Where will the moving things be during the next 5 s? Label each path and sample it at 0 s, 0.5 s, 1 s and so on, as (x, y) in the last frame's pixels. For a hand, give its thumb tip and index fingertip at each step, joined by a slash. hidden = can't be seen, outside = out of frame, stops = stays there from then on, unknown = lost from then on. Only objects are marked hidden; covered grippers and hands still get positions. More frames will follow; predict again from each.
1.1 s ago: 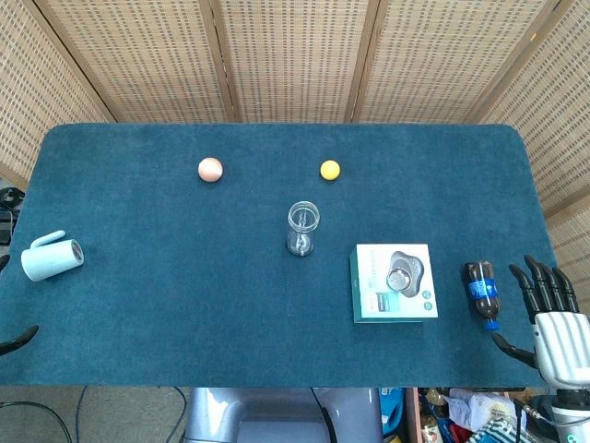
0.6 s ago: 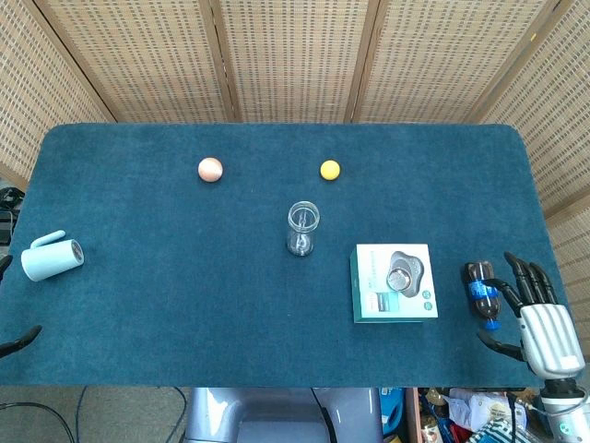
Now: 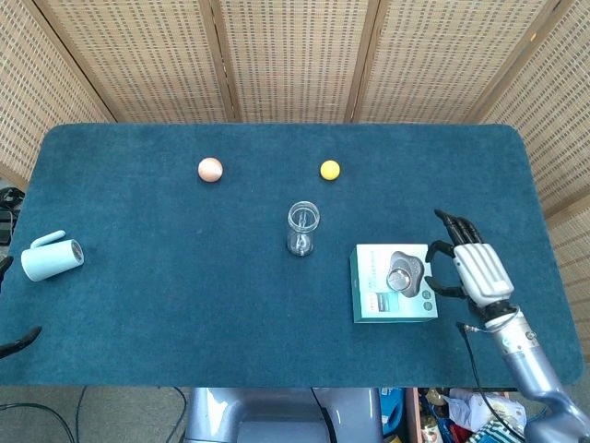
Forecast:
small round metal strainer: (398, 280) (398, 280) (398, 280) (398, 280) (399, 280) (398, 270) (394, 240) (326, 217) (302, 213) stops
left robot hand: (41, 328)/(13, 257) (39, 325)/(9, 255) (38, 324)/(9, 254) (39, 324)/(9, 253) (38, 323)/(8, 252) (38, 322)/(8, 251) (39, 320)/(9, 248) (40, 317)/(9, 246) (38, 317)/(7, 246) (41, 316)/(13, 246) (42, 316)/(15, 246)
right robot hand: (426, 278)/(428, 260) (404, 276)/(403, 263) (395, 281)/(394, 270) (398, 285)/(397, 273) (398, 285)/(398, 274) (396, 272)/(399, 263) (394, 239)/(395, 232) (325, 217)/(326, 209) (301, 212)/(300, 204) (306, 213)/(304, 205) (310, 217)/(300, 185)

